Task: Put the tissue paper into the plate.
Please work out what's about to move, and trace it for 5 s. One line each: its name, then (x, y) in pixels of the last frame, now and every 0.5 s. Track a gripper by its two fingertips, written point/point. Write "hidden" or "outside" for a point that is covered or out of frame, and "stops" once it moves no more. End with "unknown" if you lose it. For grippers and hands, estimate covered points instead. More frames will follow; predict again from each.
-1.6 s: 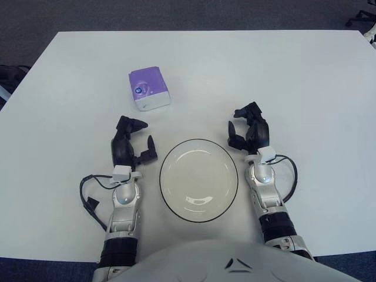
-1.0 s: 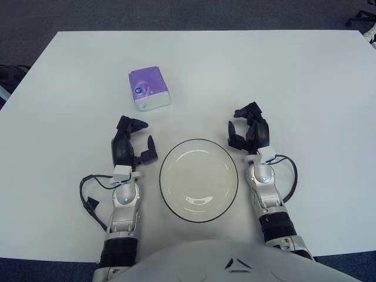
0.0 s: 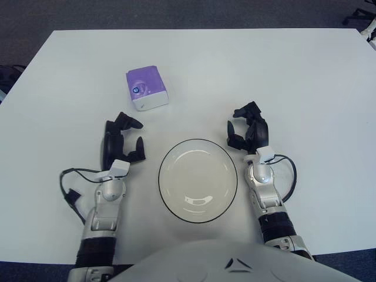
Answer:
left gripper: (140, 136)/(143, 126) (126, 125)/(133, 117) (113, 113)/(124, 107) (99, 101)/(115, 97) (110, 96)/(125, 86) (122, 92)/(136, 74) (133, 94)/(153, 66) (137, 98)/(167, 66) (141, 104)/(177, 80) (140, 105)/(181, 91) (135, 102)/(180, 92)

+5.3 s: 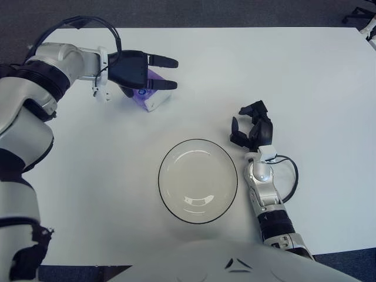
purple tissue pack: (145, 89) (145, 89) (145, 89) (146, 88) (150, 87) (155, 87) (160, 86) (164, 86) (167, 86) stops
left gripper: (131, 97)/(177, 86) (125, 93)/(169, 78) (117, 92)/(161, 74) (120, 98)/(161, 77) (128, 102)/(166, 79) (139, 102)/(176, 76) (149, 102)/(184, 74) (157, 104)/(190, 72) (164, 106)/(192, 73) (169, 106)/(191, 73) (167, 106)/(190, 76)

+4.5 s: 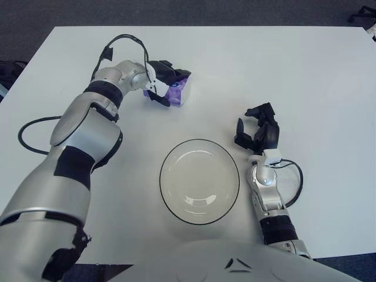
purple tissue pack: (168, 86) (168, 87) (168, 88) (168, 88) (166, 88) (164, 84) (160, 76) (165, 69) (177, 73) (188, 91) (194, 122)
left gripper: (169, 106)/(191, 73) (167, 106)/(190, 76) (165, 106)/(190, 78) (163, 107)/(189, 80) (159, 109)/(186, 78) (163, 103)/(179, 71) (165, 92)/(170, 61) (171, 87)/(178, 53) (176, 92)/(195, 59) (179, 110)/(212, 83) (175, 138)/(222, 124)

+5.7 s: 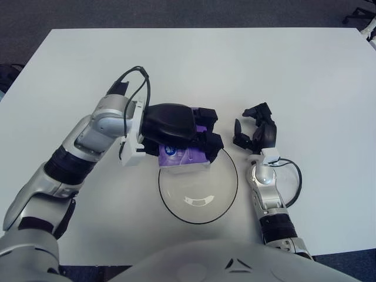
purple tissue pack: (185, 142) (190, 147) (195, 153) (205, 171) (204, 192) (198, 197) stops
left gripper: (162, 153)/(211, 162) (166, 161)/(217, 168) (170, 167)/(226, 158) (179, 178)/(241, 147) (183, 178)/(248, 139) (185, 178)/(250, 137) (185, 155)/(237, 117) (184, 118)/(212, 86) (159, 96)/(171, 78) (139, 89)/(142, 82) (137, 101)/(139, 97)
right gripper: (237, 119)/(242, 115) (236, 119)/(242, 115) (237, 119)/(242, 115) (236, 116)/(242, 111) (235, 110)/(238, 106) (236, 106)/(237, 103) (238, 103)/(239, 101) (241, 101)/(243, 100) (241, 105)/(242, 104) (240, 109)/(241, 108) (239, 110)/(240, 109)

